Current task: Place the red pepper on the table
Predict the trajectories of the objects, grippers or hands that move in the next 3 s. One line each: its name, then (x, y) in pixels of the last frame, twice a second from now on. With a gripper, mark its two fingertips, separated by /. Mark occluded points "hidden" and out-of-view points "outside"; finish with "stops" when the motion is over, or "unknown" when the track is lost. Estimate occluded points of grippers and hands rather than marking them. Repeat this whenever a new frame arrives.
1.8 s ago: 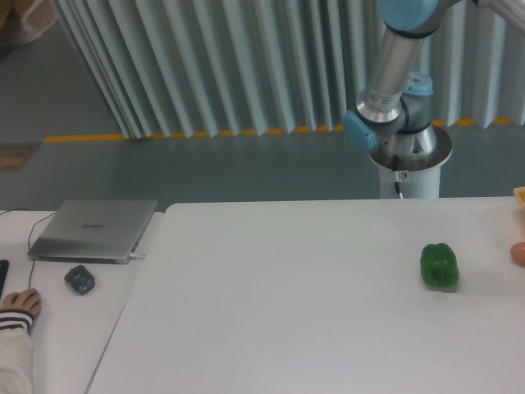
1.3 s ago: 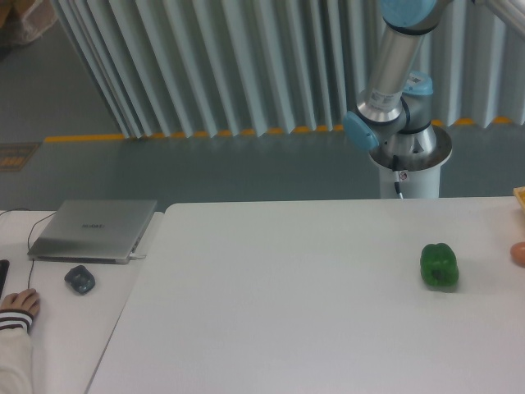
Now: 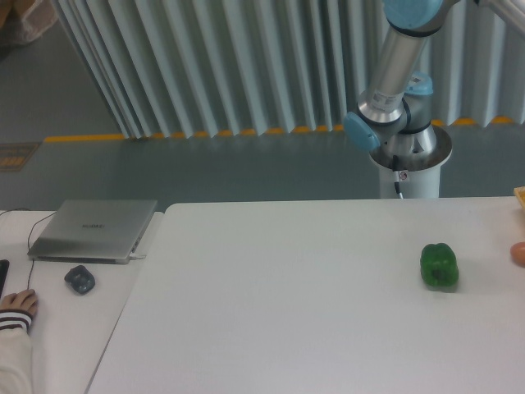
red bell pepper: hidden hidden hidden (447, 300) (440, 307) (433, 314) (428, 319)
gripper: outside outside outside (463, 303)/(450, 290) (446, 322)/(426, 301) (461, 315)/(431, 286) (515, 286)/(490, 248)

